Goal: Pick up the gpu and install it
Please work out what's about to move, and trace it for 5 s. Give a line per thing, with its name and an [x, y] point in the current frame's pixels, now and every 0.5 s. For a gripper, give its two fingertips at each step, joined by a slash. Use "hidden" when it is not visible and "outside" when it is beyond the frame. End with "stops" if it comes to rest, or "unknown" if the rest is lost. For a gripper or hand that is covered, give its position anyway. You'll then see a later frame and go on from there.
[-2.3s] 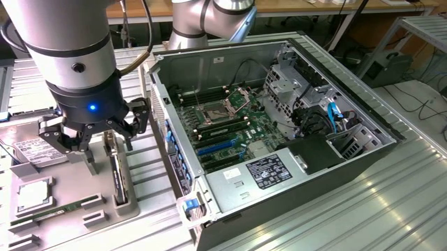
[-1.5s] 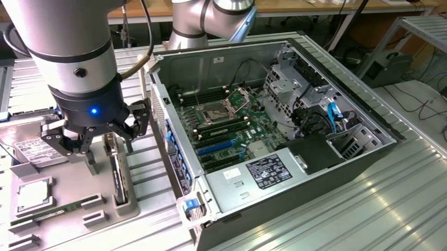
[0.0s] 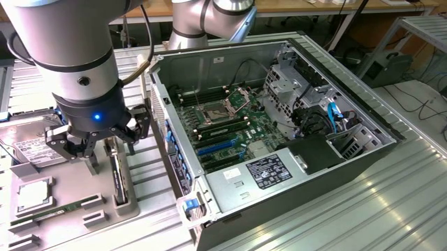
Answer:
gripper: [131, 152]/[98, 163] [131, 152]/[98, 163] [130, 151]/[98, 161] [131, 152]/[98, 163] [131, 155]/[99, 165] [131, 156]/[100, 166] [132, 157]/[100, 168] [132, 159]/[101, 169] [132, 165]/[102, 176] [123, 171]/[111, 175] [123, 171]/[111, 175]

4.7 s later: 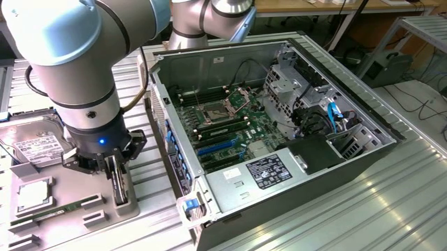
graphics card with black fan: [117, 172] [117, 172] [117, 172] [117, 172] [117, 172] [117, 172] [116, 170] [114, 165] [110, 155] [106, 147] [102, 138]
gripper: [123, 171]/[111, 175] [123, 171]/[111, 175] [122, 171]/[112, 175] [122, 171]/[112, 175] [122, 171]/[112, 175] [122, 171]/[112, 175] [121, 169]/[111, 173] [119, 163]/[108, 167] [115, 154]/[104, 158] [112, 147]/[101, 150] [109, 138]/[97, 142]

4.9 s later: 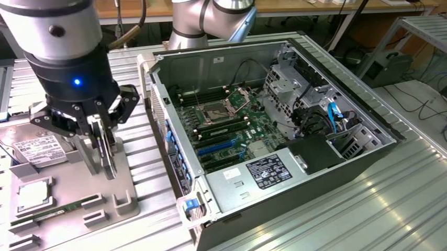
graphics card with black fan: [103, 140] [98, 128] [92, 116] [87, 104] [82, 92] [89, 88] [99, 86] [109, 83] [125, 80] [142, 77] [160, 74]
gripper: [110, 140]/[98, 143] [106, 129]/[93, 132] [102, 118]/[88, 122] [97, 105]/[82, 108] [92, 91]/[76, 94] [90, 86]/[74, 89] [94, 85]/[78, 88] [114, 82]/[99, 85] [132, 79]/[117, 82] [147, 77]/[133, 80] [160, 75]/[147, 77]

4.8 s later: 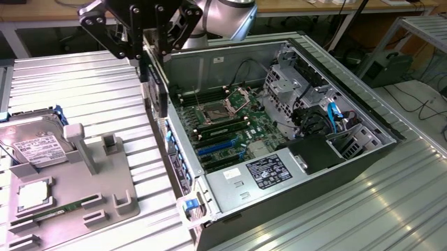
graphics card with black fan: [155, 75] [168, 73] [178, 71] [188, 70] [197, 68] [210, 66] [224, 64] [228, 63] [231, 63] [236, 62] [243, 61]
gripper: [155, 76]/[142, 78] [167, 74]/[154, 76] [179, 72]/[167, 74] [188, 70]/[176, 73] [194, 69]/[183, 72] [203, 68]/[192, 70] [221, 65]/[211, 67] [226, 64]/[216, 67] [228, 64]/[218, 66] [234, 63]/[224, 65] [243, 62]/[233, 64]

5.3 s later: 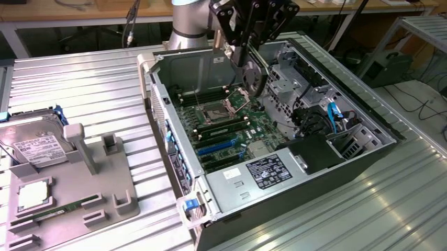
graphics card with black fan: [248, 60] [258, 58] [267, 57] [272, 56] [275, 56] [275, 56] [273, 55] [272, 55] [270, 54] stops
gripper: [248, 61]/[238, 63] [257, 60]/[248, 61] [267, 58]/[258, 60] [276, 57]/[268, 58] [277, 57]/[268, 58] [277, 57]/[268, 58] [276, 57]/[268, 59] stops

